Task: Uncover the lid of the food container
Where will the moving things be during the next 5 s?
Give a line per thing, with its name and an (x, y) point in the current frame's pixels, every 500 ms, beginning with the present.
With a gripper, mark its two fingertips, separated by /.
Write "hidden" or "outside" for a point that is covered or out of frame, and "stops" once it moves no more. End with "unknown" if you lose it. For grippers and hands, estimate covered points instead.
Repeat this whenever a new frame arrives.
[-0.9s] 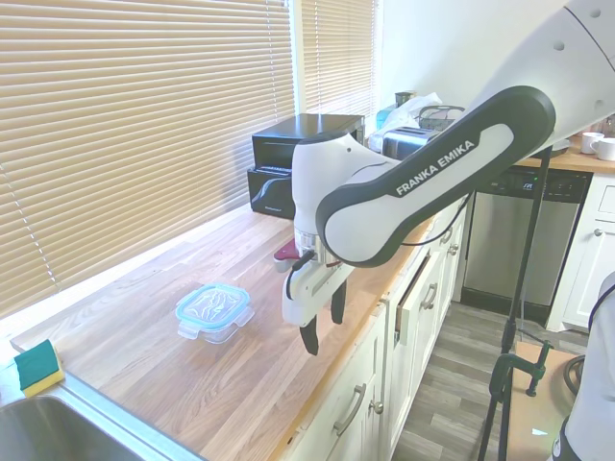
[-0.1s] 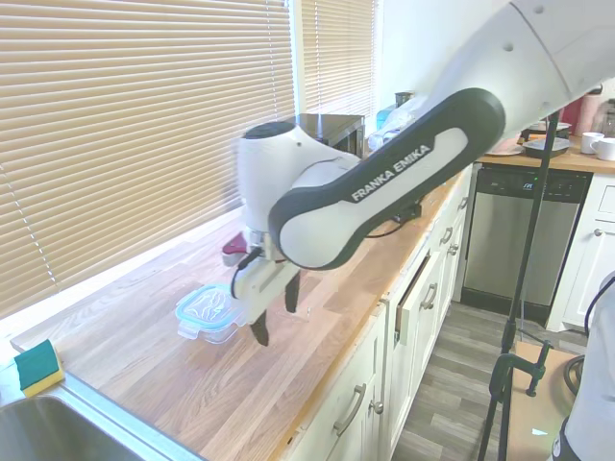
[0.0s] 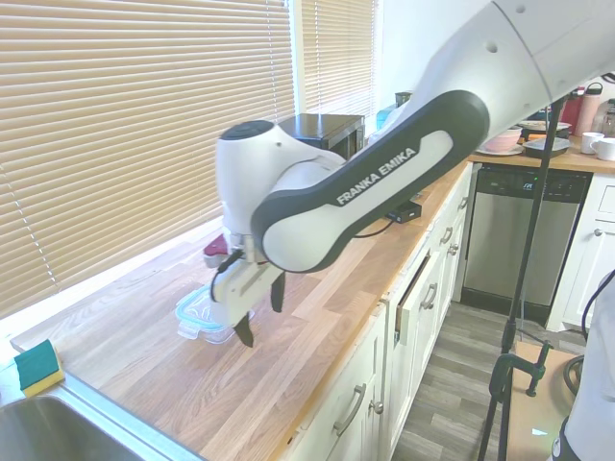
gripper: (278, 311)/(253, 342) (221, 298)/(194, 338) (208, 303)/(188, 348) (190, 310)/(177, 353) (189, 298)/(180, 339) (199, 302)/(194, 343) (194, 300)/(189, 339) (192, 302)/(187, 341) (196, 310)/(193, 333) (199, 321)/(198, 328) (200, 323)/(200, 323)

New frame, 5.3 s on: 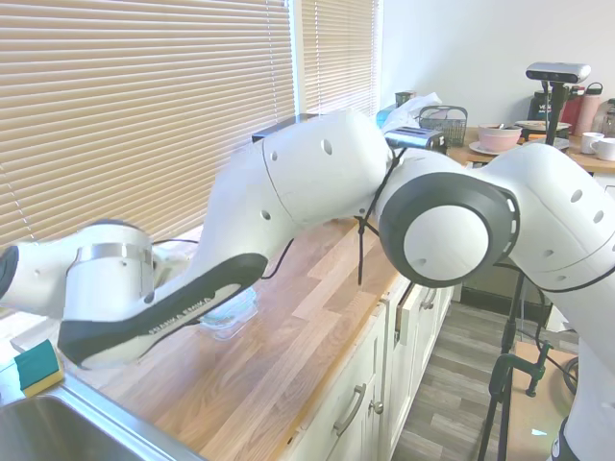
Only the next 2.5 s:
clear container lid with blue rim: (219, 301) (220, 285) (237, 270) (253, 269) (265, 275) (274, 279)
gripper: (196, 316)/(196, 316) (197, 276)/(197, 276) (222, 244)/(222, 244) (254, 247)/(254, 247) (290, 259)/(290, 259) (294, 264)/(294, 264)

